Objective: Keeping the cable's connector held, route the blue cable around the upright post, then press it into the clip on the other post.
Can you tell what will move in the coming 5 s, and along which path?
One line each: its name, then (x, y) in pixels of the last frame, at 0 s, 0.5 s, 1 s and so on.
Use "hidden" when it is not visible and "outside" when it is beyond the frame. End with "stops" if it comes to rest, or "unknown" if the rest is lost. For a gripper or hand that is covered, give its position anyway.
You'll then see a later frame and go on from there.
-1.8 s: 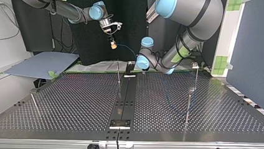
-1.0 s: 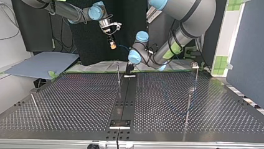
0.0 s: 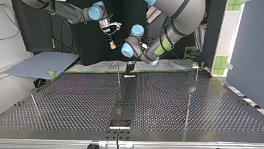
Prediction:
robot's left gripper: (131, 54) (131, 56) (130, 57) (129, 58) (127, 61) (126, 64) (126, 64) (126, 64) (128, 66) (127, 66) (127, 68)
robot's right gripper: (113, 46) (113, 46) (112, 46) (108, 48) (106, 51) (103, 55) (100, 57) (98, 59) (94, 60) (92, 60) (91, 62)

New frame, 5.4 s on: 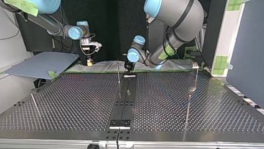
blue cable: (156, 75) (155, 76) (153, 77) (152, 78) (151, 78) (150, 78) (148, 75) (144, 72) (141, 69) (138, 67) (136, 65)
robot's left gripper: (126, 70) (127, 68) (125, 72) (127, 75) (127, 76) (127, 75) (128, 72) (126, 69) (126, 60) (122, 59) (120, 60)
robot's right gripper: (90, 63) (90, 64) (87, 66) (85, 67) (83, 71) (85, 70) stops

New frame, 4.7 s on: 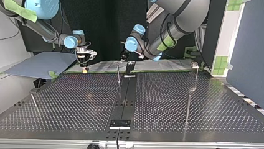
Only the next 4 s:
blue cable: (137, 66) (136, 65) (135, 64) (134, 62) (134, 59) (133, 57) stops
robot's left gripper: (121, 60) (120, 59) (122, 59) (125, 57) (134, 51) (140, 45) (145, 37) stops

